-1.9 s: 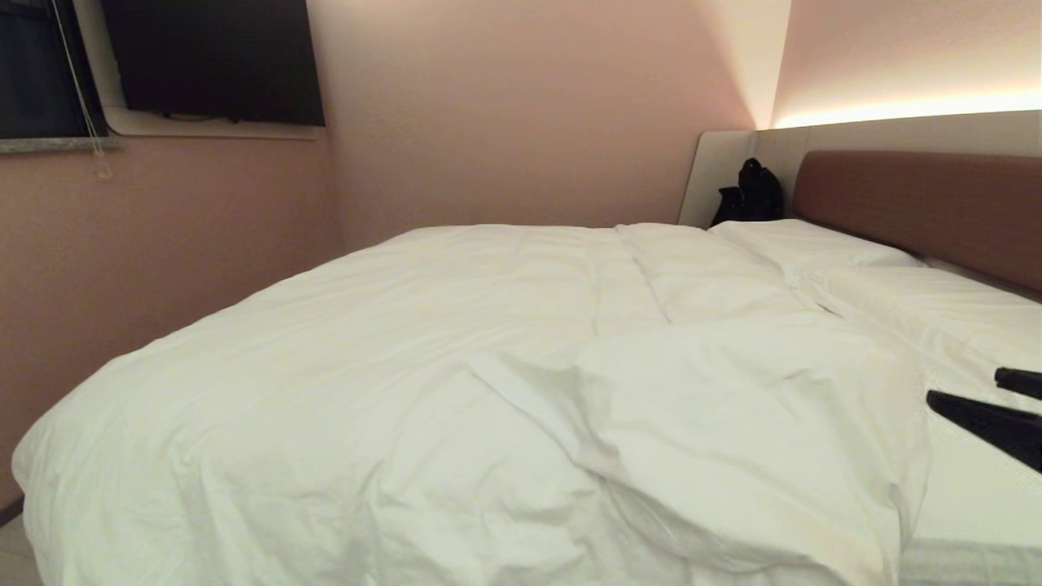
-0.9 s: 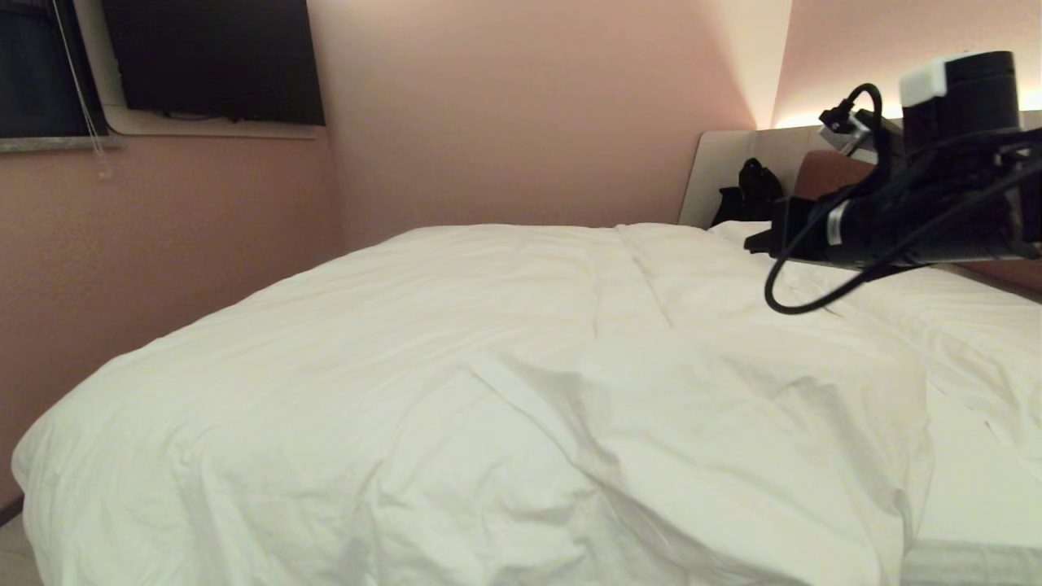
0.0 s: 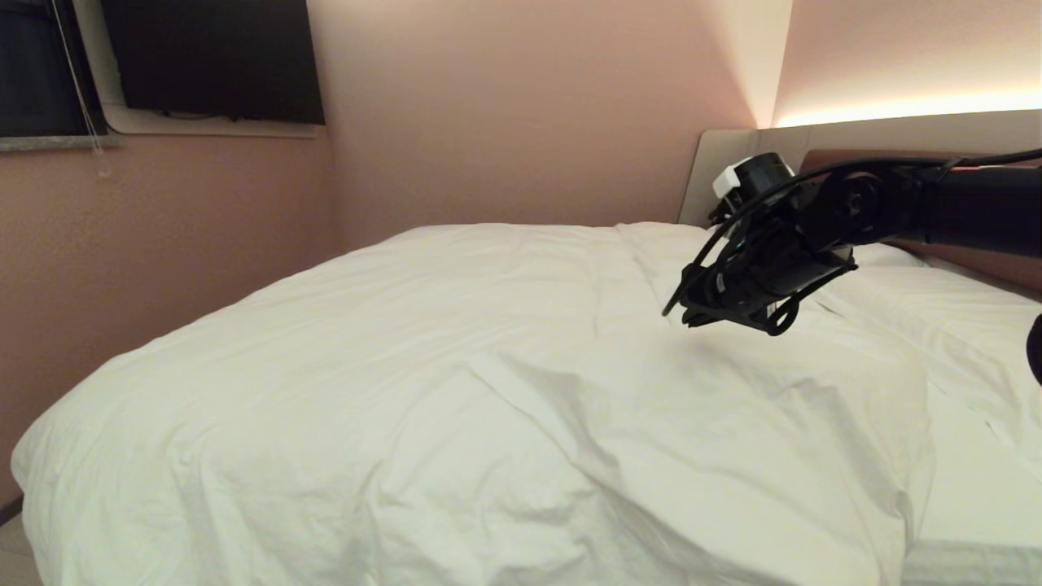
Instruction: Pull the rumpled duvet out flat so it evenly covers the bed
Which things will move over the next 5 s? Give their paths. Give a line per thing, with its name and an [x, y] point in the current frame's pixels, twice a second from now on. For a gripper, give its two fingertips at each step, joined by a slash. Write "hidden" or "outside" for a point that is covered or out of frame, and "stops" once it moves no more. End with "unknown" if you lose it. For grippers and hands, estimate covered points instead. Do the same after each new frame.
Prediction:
white duvet: [493, 417] [493, 417] [493, 417] [493, 417] [493, 419] [493, 420] [494, 419] [495, 418] [501, 417] [518, 418] [535, 419]
robot's right gripper: [686, 308]/[686, 308] [660, 317]/[693, 324] [648, 330]/[704, 333] [629, 362]/[688, 361] [624, 390]/[684, 387] [629, 400]/[684, 398] [652, 399]/[667, 399] [665, 372]/[666, 372] [712, 360]/[713, 360] [836, 394]/[837, 394] [942, 463]/[943, 463]

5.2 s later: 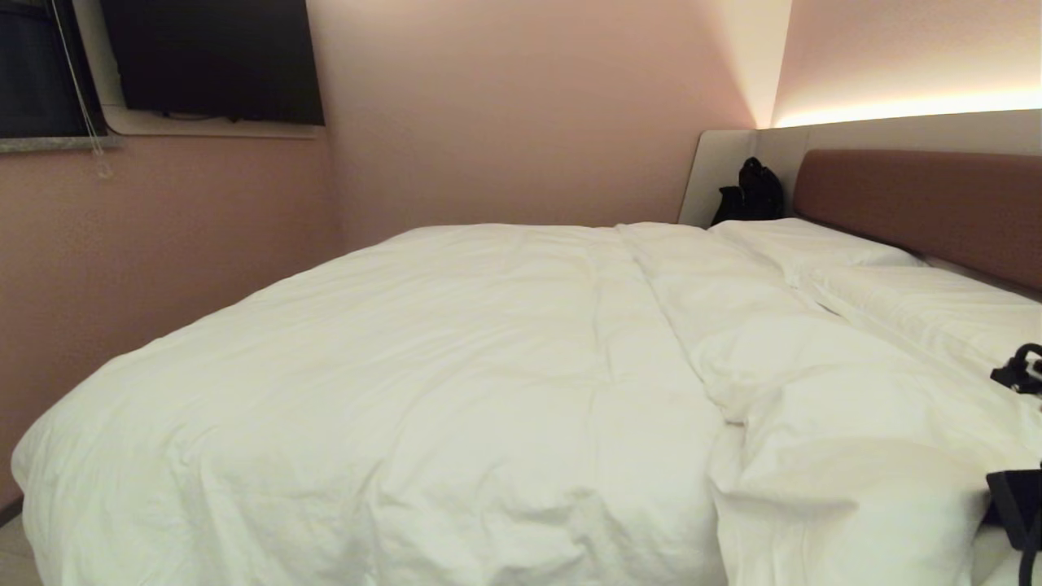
robot's right gripper: [973, 502]/[974, 502] [1011, 584]/[1021, 582] [970, 524]/outside [961, 378]/[1040, 384] [988, 452]/[989, 452] [950, 508]/[950, 508] [964, 577]/[964, 577] outside outside [1031, 568]/[1031, 568] [1037, 531]/[1037, 531]

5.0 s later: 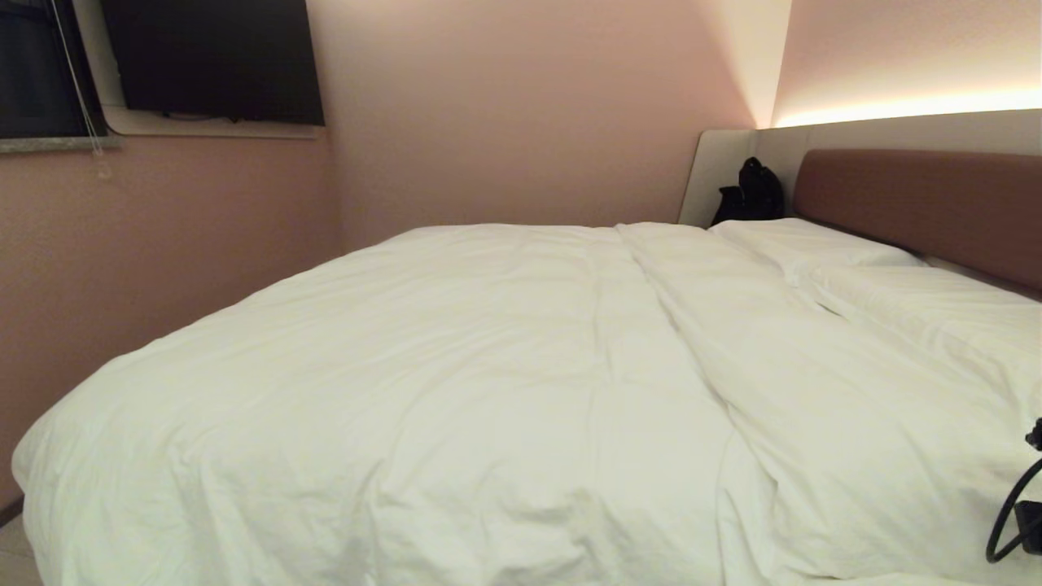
robot's right gripper: [1037, 531]/[1037, 531] outside [1005, 573]/[1005, 573] outside outside outside outside outside [976, 546]/[976, 546] [884, 456]/[884, 456] [864, 538]/[864, 538]

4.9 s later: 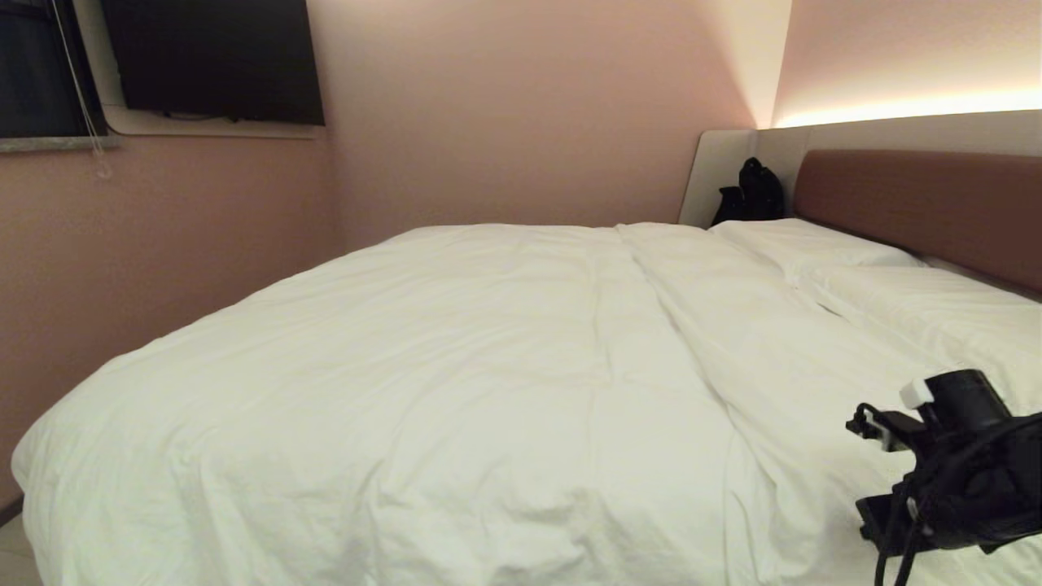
robot's right gripper: [860, 522]/[861, 522] [884, 584]/[884, 584] outside [839, 584]/[839, 584] [819, 562]/[819, 562] [825, 551]/[826, 550] [848, 490]/[848, 490] [931, 397]/[932, 397] [1039, 370]/[1040, 370] outside outside

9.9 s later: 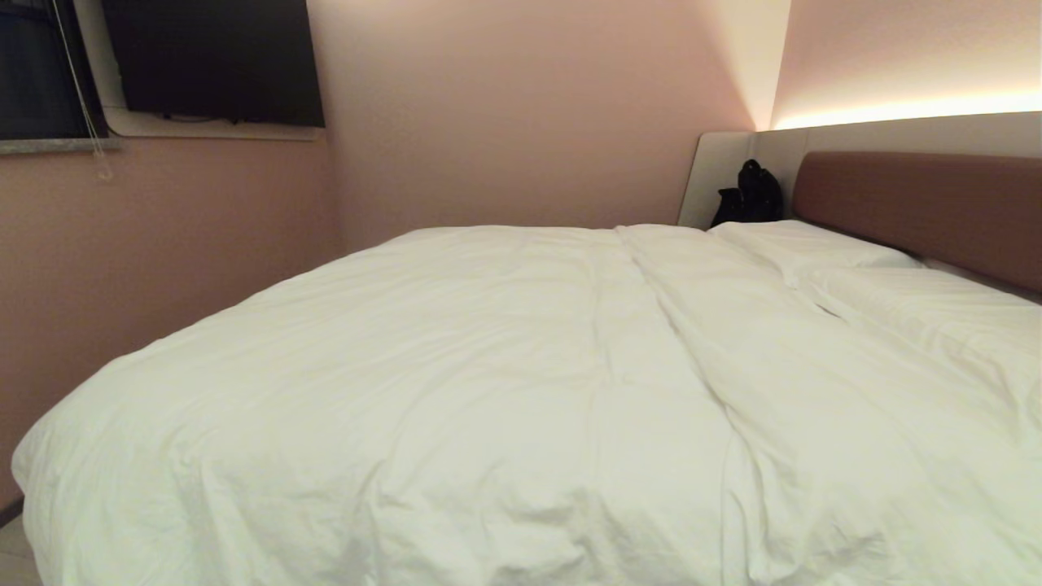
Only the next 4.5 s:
white duvet: [547, 422] [547, 422] [547, 422] [547, 422] [547, 422] [550, 422] [561, 422] [594, 422] [625, 422] [654, 422]

